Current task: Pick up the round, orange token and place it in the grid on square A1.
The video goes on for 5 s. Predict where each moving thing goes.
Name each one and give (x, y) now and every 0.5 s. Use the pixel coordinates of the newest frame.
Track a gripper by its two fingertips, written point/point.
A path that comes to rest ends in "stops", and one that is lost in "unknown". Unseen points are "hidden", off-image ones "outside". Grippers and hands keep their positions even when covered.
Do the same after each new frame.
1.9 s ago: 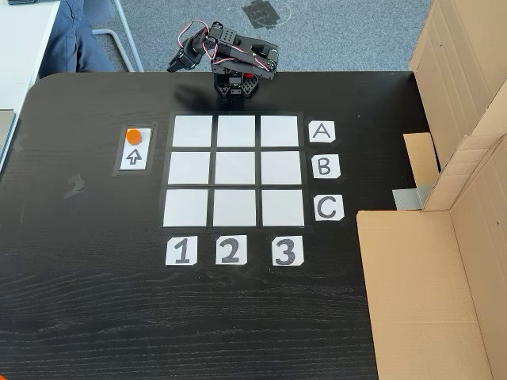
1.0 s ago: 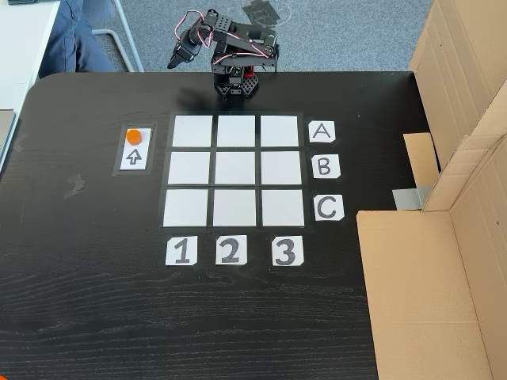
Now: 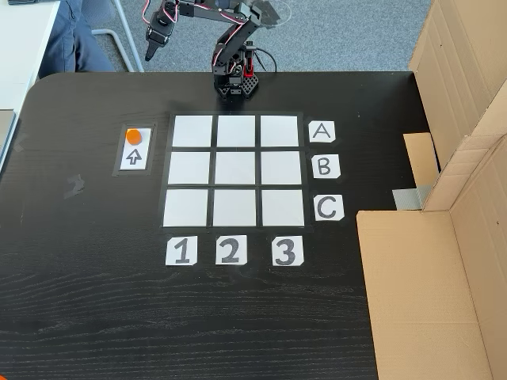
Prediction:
gripper: (150, 51)/(147, 60) (138, 69)/(136, 81) (134, 94)/(134, 107) (135, 110)/(135, 123) (134, 121)/(135, 134) (131, 126)/(132, 141) (131, 129)/(132, 145) (133, 132)/(135, 148) (135, 134)/(136, 146) stops

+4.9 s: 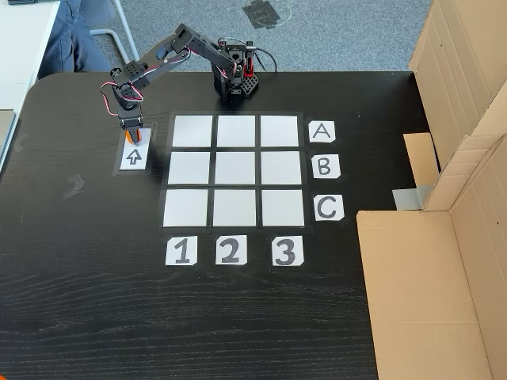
round orange token: (133, 136) (126, 127) (128, 108) (138, 89) (167, 97) (177, 107) (187, 116) (190, 124) stops
gripper: (136, 134)/(137, 143) (132, 128)/(133, 137) (123, 107)/(124, 115) (139, 90)/(140, 98) (169, 97)/(172, 105) (188, 106)/(193, 113) (189, 115)/(193, 123) (190, 123)/(194, 130) (190, 124)/(195, 132) (188, 122)/(201, 140) (161, 109)/(170, 128)

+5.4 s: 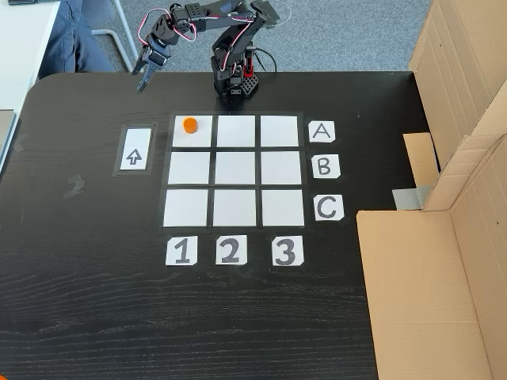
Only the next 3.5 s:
gripper: (134, 74)/(136, 93) (146, 48)/(142, 58) (164, 52)/(164, 52) (171, 69)/(171, 69) stops

